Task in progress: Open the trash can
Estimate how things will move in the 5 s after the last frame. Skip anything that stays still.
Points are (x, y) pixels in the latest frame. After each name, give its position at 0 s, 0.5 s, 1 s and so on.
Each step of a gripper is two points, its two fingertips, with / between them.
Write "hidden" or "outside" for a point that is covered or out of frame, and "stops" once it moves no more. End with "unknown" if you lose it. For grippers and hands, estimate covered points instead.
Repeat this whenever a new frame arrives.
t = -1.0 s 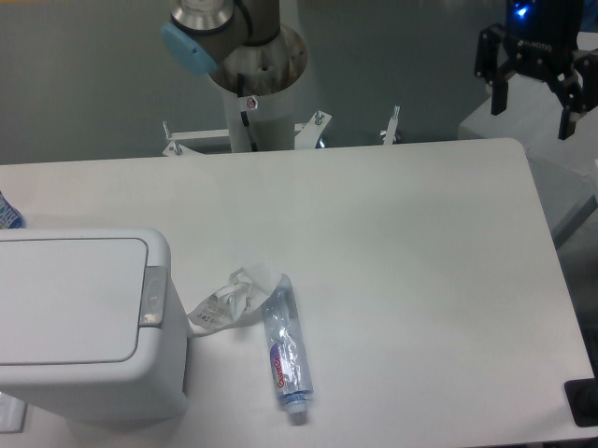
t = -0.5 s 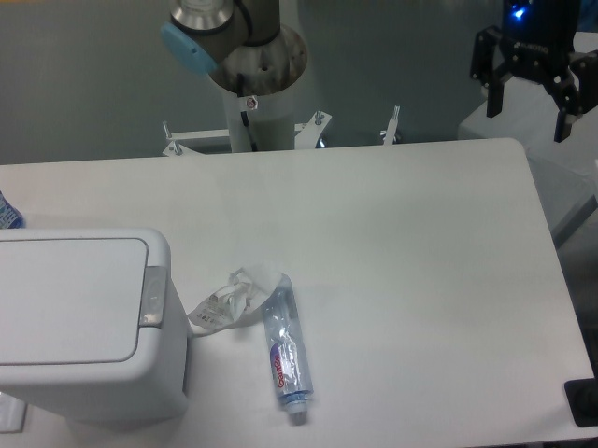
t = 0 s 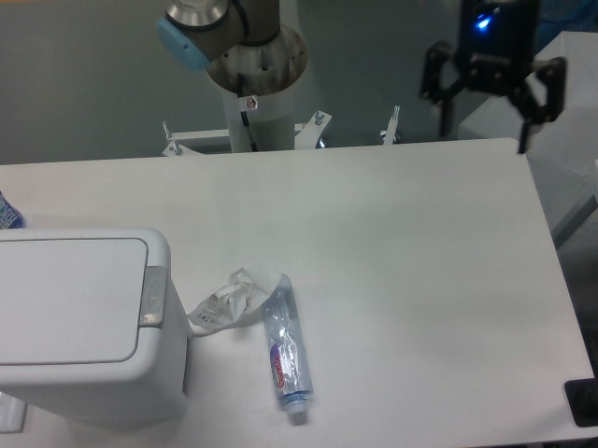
gripper: (535, 140)/(460, 126) (428, 207)/(349, 205) (331, 250)/(256, 252) (295, 269)/(222, 276) (259, 287)/(185, 294) (247, 294)/(174, 303) (236, 296)/(163, 305) (234, 296)/(162, 306) (235, 296)/(163, 306) (236, 298)/(164, 308) (289, 284)/(207, 296)

